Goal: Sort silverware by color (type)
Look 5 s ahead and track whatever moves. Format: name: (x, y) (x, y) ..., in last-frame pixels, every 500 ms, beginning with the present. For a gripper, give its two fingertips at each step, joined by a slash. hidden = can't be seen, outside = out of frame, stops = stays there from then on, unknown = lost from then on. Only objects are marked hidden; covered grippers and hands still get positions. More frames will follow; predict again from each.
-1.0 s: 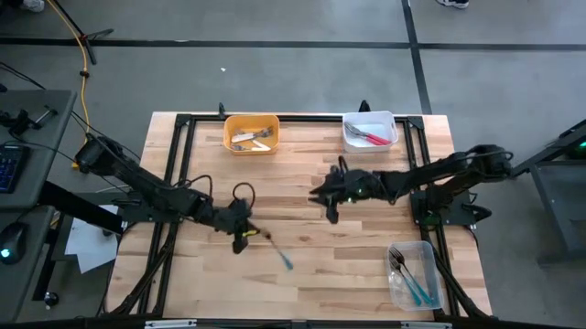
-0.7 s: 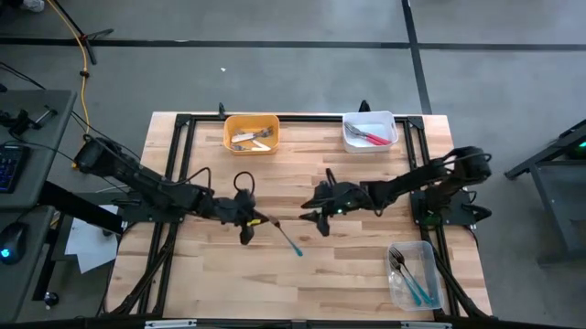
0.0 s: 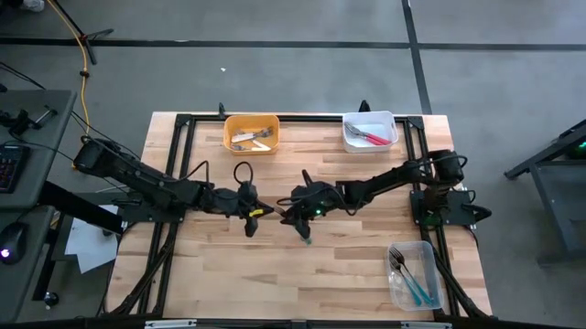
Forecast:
teal-handled fork: (291, 224) (299, 215) (337, 216) (373, 244) (399, 266) (402, 273) (400, 277) stops
robot's left gripper: (274, 210)/(274, 210) (271, 203)/(272, 205) (259, 202)/(259, 202) (247, 190)/(247, 190) (242, 187)/(242, 187) (239, 185)/(239, 185) (235, 185)/(235, 185) stops
robot's right gripper: (281, 223)/(282, 217) (289, 214)/(289, 214) (324, 211)/(324, 210) (377, 250)/(377, 250) (405, 267)/(405, 267) (405, 268)/(405, 268) (404, 266)/(408, 264) (400, 251)/(404, 248) (351, 216)/(351, 216) (313, 186)/(313, 186) (309, 174)/(309, 174)

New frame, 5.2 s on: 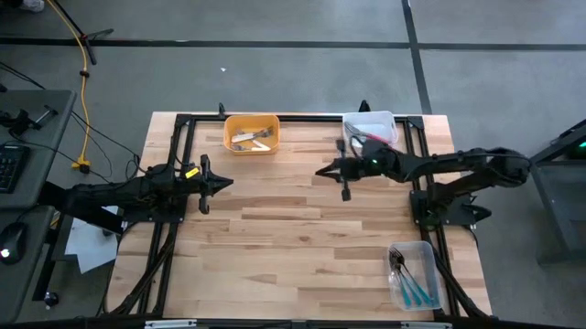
robot's right gripper: (314, 175)/(314, 175) (344, 175)/(344, 175) (357, 172)/(357, 172) (360, 167)/(360, 167) (371, 160)/(371, 160) stops

